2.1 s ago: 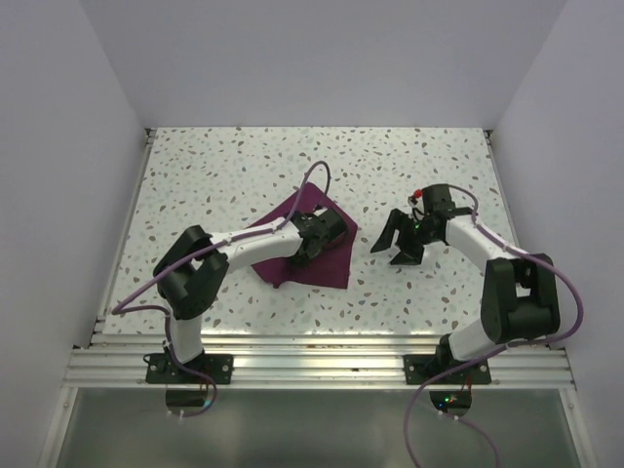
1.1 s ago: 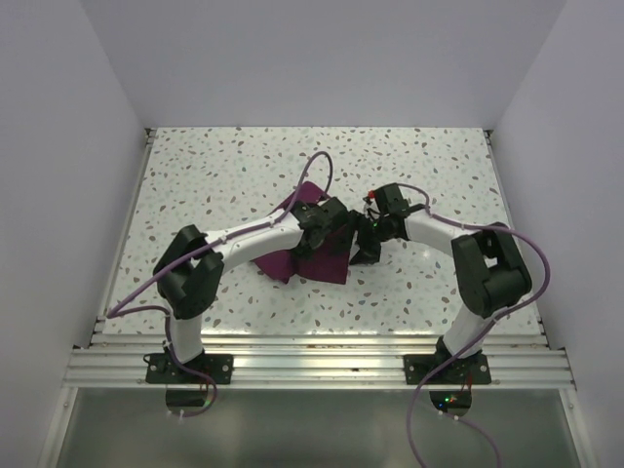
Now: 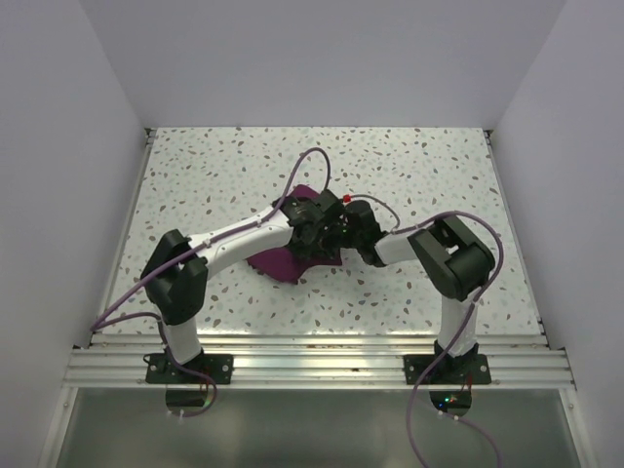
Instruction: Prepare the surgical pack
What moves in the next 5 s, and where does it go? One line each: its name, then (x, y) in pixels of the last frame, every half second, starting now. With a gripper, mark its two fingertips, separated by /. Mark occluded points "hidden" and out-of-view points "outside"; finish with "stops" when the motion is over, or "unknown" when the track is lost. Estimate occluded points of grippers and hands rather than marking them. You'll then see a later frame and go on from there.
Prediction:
folded maroon cloth pack: (295, 236) (283, 235) (279, 237) (279, 237) (279, 237) (280, 238) (281, 239) stops
robot's left gripper: (296, 251)/(296, 251) (296, 251)/(296, 251) (290, 242)/(302, 249) (295, 219)/(310, 227) (295, 221)/(299, 223) (296, 221)/(296, 221) (300, 219)/(300, 220) (302, 223)/(303, 223) (305, 226)/(305, 226) (304, 226)/(312, 230) (291, 198)/(296, 198)
robot's right gripper: (296, 247)/(296, 247) (298, 233)/(298, 233) (302, 228)/(304, 230) (323, 230)/(330, 234) (322, 233)/(328, 237) (314, 230)/(315, 231) (288, 230)/(288, 230) (293, 230)/(293, 230) (300, 218)/(300, 218) (306, 213)/(306, 213) (310, 220)/(310, 220)

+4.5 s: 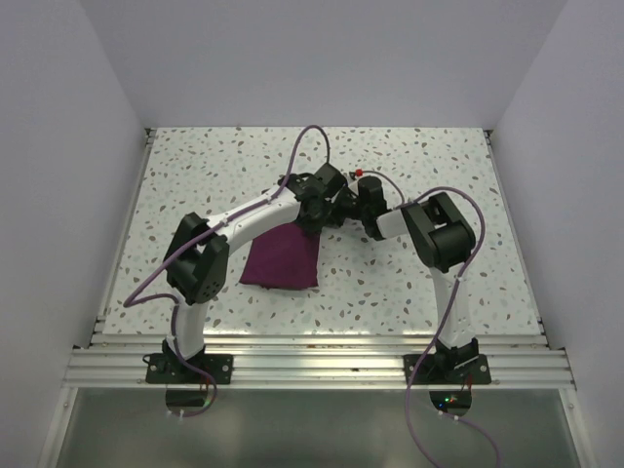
folded maroon cloth pack: (285, 242) (285, 242) (285, 242) (287, 242) (287, 242) (285, 240) (282, 240) (280, 238) (277, 236) stops
robot's left gripper: (304, 226)/(313, 231) (292, 196)/(296, 197) (304, 233)/(304, 233) (304, 236)/(304, 236) (311, 233)/(312, 233) (318, 259)/(319, 259) (311, 266)/(313, 266) (304, 258)/(310, 259) (309, 266)/(315, 266) (296, 266)/(303, 267) (295, 223)/(308, 226)
robot's right gripper: (307, 213)/(307, 213) (310, 220)/(310, 220) (300, 209)/(300, 209) (324, 205)/(324, 205) (316, 209)/(316, 209) (310, 202)/(310, 202) (320, 201)/(320, 201) (314, 200)/(314, 200) (306, 207)/(306, 207) (327, 203)/(327, 203) (350, 208)/(350, 208)

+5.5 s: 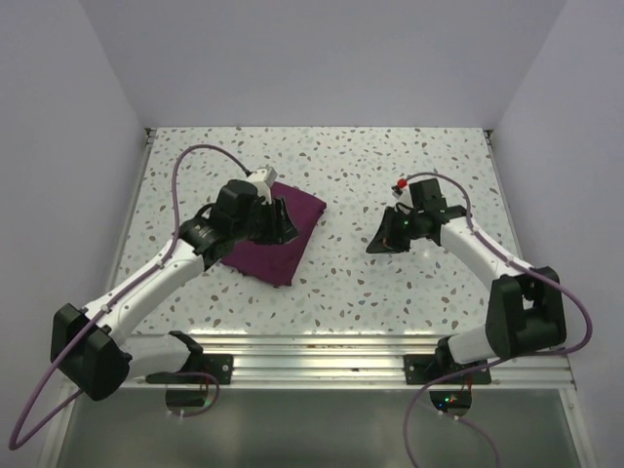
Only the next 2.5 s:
robot's left gripper: (283, 231)/(298, 232) (288, 223)/(288, 223) (288, 244)/(288, 244) (283, 251)/(283, 251) (272, 252)/(272, 252) (262, 275)/(272, 273)
robot's right gripper: (367, 250)/(368, 250) (341, 237)/(341, 237) (296, 219)/(296, 219) (297, 224)/(297, 224) (321, 213)/(321, 213) (351, 263)/(375, 270)

